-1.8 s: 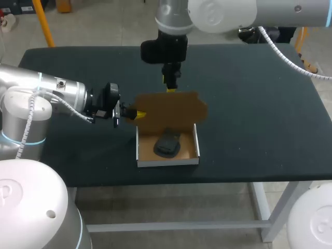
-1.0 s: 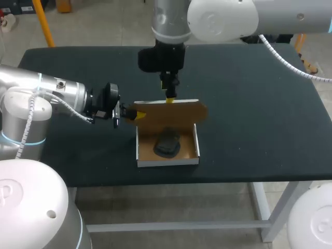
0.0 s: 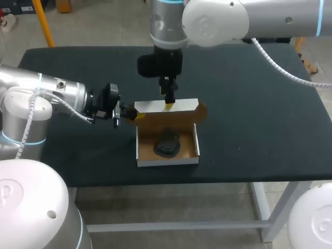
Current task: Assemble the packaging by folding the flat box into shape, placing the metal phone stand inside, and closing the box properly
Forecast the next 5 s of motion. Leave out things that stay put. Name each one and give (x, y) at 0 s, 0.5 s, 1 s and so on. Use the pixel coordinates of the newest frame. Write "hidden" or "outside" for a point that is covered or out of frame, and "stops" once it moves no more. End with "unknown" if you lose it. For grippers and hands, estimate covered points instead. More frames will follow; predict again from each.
white cardboard box: (168, 132) (168, 131) (168, 130) (168, 131) (168, 131) (168, 131) (169, 133) (170, 138) (170, 141) stops
robot's left gripper: (141, 113) (141, 113) (141, 113) (141, 113) (141, 113) (141, 113) (143, 115) (143, 121) (143, 123) stops
robot's right gripper: (166, 97) (166, 99) (165, 100) (165, 91) (177, 76) (176, 77) (185, 77) (190, 84) (192, 86) (193, 88) (200, 90)

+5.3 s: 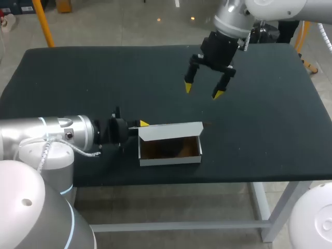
robot's left gripper: (144, 127) (144, 130) (145, 133) (145, 135) (145, 136) (145, 136) (144, 137) (139, 138) (124, 142) (110, 133) (110, 126)
robot's right gripper: (204, 93) (205, 96) (207, 110) (208, 124) (207, 130) (206, 132) (206, 133) stops

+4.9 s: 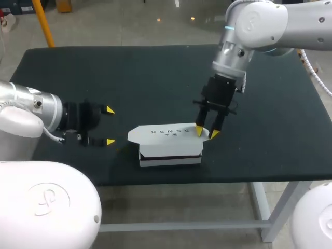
robot's left gripper: (109, 126) (111, 116) (115, 110) (124, 106) (125, 106) (135, 113) (137, 114) (138, 122) (141, 131) (138, 135) (139, 138)

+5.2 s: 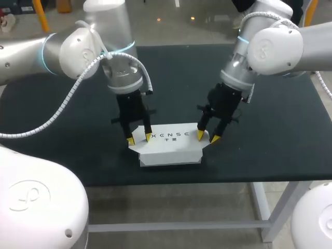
robot's left gripper: (139, 139) (140, 140) (140, 141) (140, 143) (138, 145) stops

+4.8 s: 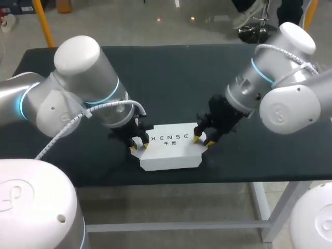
robot's right gripper: (203, 141) (202, 142) (201, 142) (200, 142) (200, 142) (201, 142) (199, 143) stops

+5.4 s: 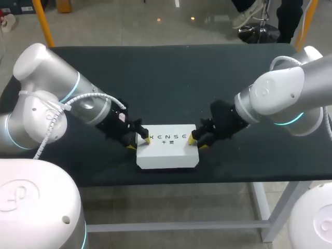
robot's left gripper: (140, 142) (139, 141) (140, 140) (141, 139) (140, 138) (140, 137) (140, 136) (140, 134) (141, 132) stops
robot's right gripper: (197, 144) (197, 142) (197, 140) (197, 139) (197, 138) (197, 136) (196, 135) (197, 134) (197, 131) stops

